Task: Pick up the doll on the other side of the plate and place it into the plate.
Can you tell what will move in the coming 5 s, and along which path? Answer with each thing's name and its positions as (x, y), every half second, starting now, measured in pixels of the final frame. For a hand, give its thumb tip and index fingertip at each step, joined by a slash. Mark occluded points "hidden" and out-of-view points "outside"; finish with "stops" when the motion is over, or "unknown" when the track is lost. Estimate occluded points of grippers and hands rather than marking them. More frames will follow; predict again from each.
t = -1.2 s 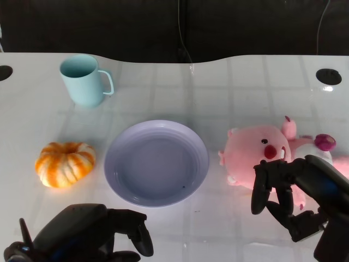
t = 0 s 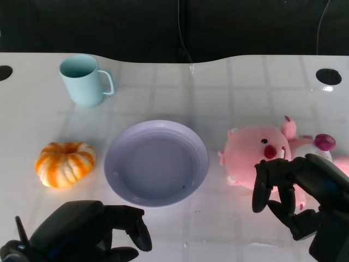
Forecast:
pink plush doll: (280, 160) (280, 160) (280, 160) (280, 160) (282, 154) (280, 149) (274, 142) (263, 131) (251, 121) (205, 126) (168, 141)
left robot hand: (137, 253)/(148, 249) (137, 255)/(148, 252) (137, 258)/(148, 255) (139, 259)/(150, 256) (139, 260)/(150, 256) (139, 261)/(150, 257) (139, 261)/(151, 259) (139, 261)/(151, 260) (139, 261)/(152, 261) (144, 261)/(158, 261) (151, 261)/(166, 261)
right robot hand: (269, 202)/(257, 210) (279, 194)/(269, 163) (290, 186)/(282, 115) (299, 186)/(283, 120) (301, 175)/(284, 126) (297, 164)/(283, 125) (290, 154)/(277, 120) (280, 145)/(266, 108) (269, 135)/(255, 96) (227, 135)/(210, 97) (190, 145)/(171, 111)

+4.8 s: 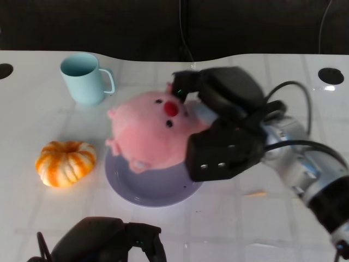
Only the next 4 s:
pink plush doll: (172, 131) (160, 157) (161, 157) (162, 155) stops
right robot hand: (197, 136)/(178, 100) (179, 158)/(161, 128) (184, 171)/(151, 132) (201, 186)/(168, 140) (236, 208)/(205, 159) (260, 224)/(229, 181) (263, 226)/(239, 200) (266, 227)/(249, 219) (269, 229)/(256, 235)

